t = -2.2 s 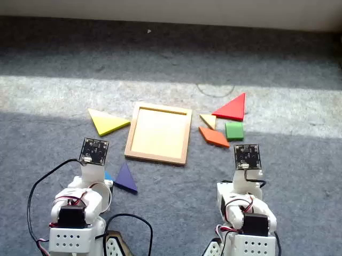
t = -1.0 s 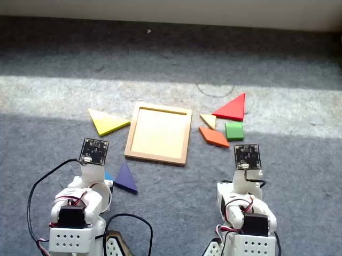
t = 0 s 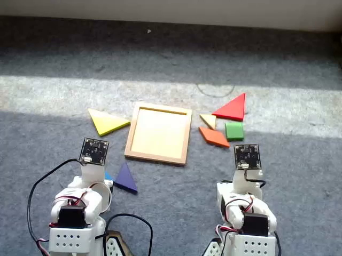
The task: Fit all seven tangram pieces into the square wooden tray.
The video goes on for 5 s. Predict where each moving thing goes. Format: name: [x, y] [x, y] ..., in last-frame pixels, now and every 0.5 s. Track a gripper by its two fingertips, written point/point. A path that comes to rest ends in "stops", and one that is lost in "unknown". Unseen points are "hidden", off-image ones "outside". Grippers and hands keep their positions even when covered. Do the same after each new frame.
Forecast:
orange parallelogram: [214, 137] [214, 137] [214, 137] hidden hidden hidden [216, 139] [219, 147] [222, 154] [223, 156] hidden
right gripper: [232, 187]/[238, 187] [236, 181]/[242, 181] [245, 167]/[250, 166] [229, 154]/[237, 150] [208, 141]/[219, 135] [207, 144]/[223, 132] [211, 140]/[228, 127] [212, 138]/[231, 127] [214, 141]/[232, 131] [214, 161]/[231, 149] [215, 166]/[230, 155]

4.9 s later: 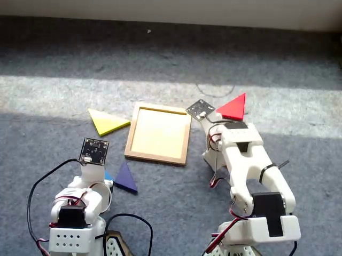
orange parallelogram: hidden [221, 164] [199, 148] [180, 143] hidden hidden [166, 145] [164, 149] [160, 150] hidden hidden
right gripper: [215, 166]/[230, 154] [216, 166]/[227, 158] [194, 152]/[205, 143] [175, 148]/[185, 138] [167, 150]/[176, 140] [166, 152]/[173, 141] [166, 146]/[176, 134] [168, 142]/[178, 134] [173, 151]/[183, 142] [167, 151]/[178, 142] [161, 151]/[172, 142]

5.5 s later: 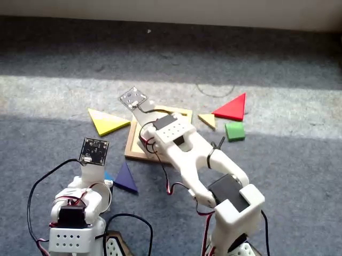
green square: [235, 131] [235, 131] [235, 131] [235, 131] [235, 131] hidden [235, 131] [235, 131] [235, 132] [233, 132] [228, 131]
right gripper: [156, 151]/[166, 142] [161, 147]/[172, 139] [166, 143]/[177, 136] [171, 139]/[182, 132] [175, 137]/[186, 130] [201, 130]/[214, 126] [221, 130]/[237, 128] [227, 128]/[245, 127] [227, 128]/[246, 127] [224, 131]/[243, 130] [220, 130]/[237, 128]

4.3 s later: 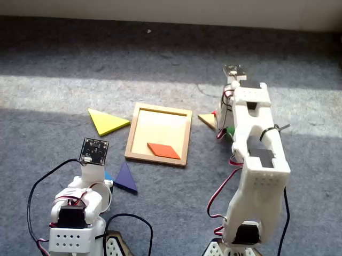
green square: [235, 132] [230, 133] [224, 128] [189, 133] [160, 137] [158, 134] [161, 134] [163, 131] stops
right gripper: [225, 131]/[245, 130] [222, 132]/[239, 130] [216, 127]/[233, 125] [181, 133]/[197, 129] [152, 137]/[168, 132] [150, 136]/[167, 130] [151, 135]/[170, 129] [153, 130]/[172, 124] [172, 130]/[191, 126] [196, 132]/[215, 129] [219, 134]/[238, 132]

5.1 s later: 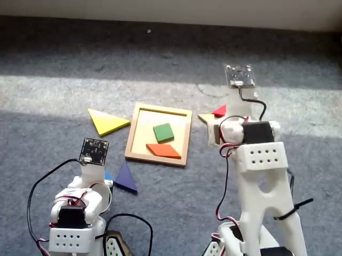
purple triangle: [126, 179] [126, 179] [126, 179] hidden hidden hidden hidden hidden [120, 166] [119, 167] [115, 175]
left gripper: [96, 184]/[102, 185] [95, 178]/[100, 180] [94, 172]/[99, 175] [98, 171]/[110, 178] [106, 173]/[128, 186] [110, 178]/[138, 192] [107, 170]/[135, 180] [104, 163]/[133, 170] [102, 163]/[131, 167] [103, 164]/[129, 168] [108, 166]/[122, 170]
right gripper: [224, 134]/[243, 133] [228, 144]/[247, 143] [233, 153]/[252, 154] [235, 156]/[253, 158] [235, 156]/[253, 158] [235, 156]/[253, 158] [235, 156]/[253, 158] [234, 157]/[253, 159] stops

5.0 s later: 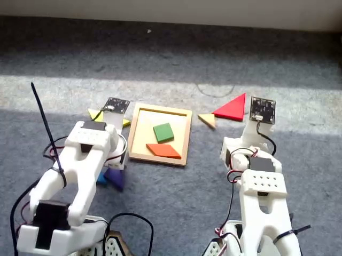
purple triangle: [115, 175] [116, 175] [117, 176] [118, 176] [119, 173] [119, 172] [119, 172] [119, 172] [119, 173] [119, 174] [122, 151]
left gripper: [108, 166]/[122, 170] [107, 168]/[123, 172] [106, 170]/[125, 175] [105, 171]/[126, 176] [107, 165]/[124, 169] [108, 160]/[123, 163] [102, 165]/[129, 171] [103, 167]/[131, 172] [104, 168]/[129, 173] [105, 169]/[128, 175] [106, 171]/[122, 175]

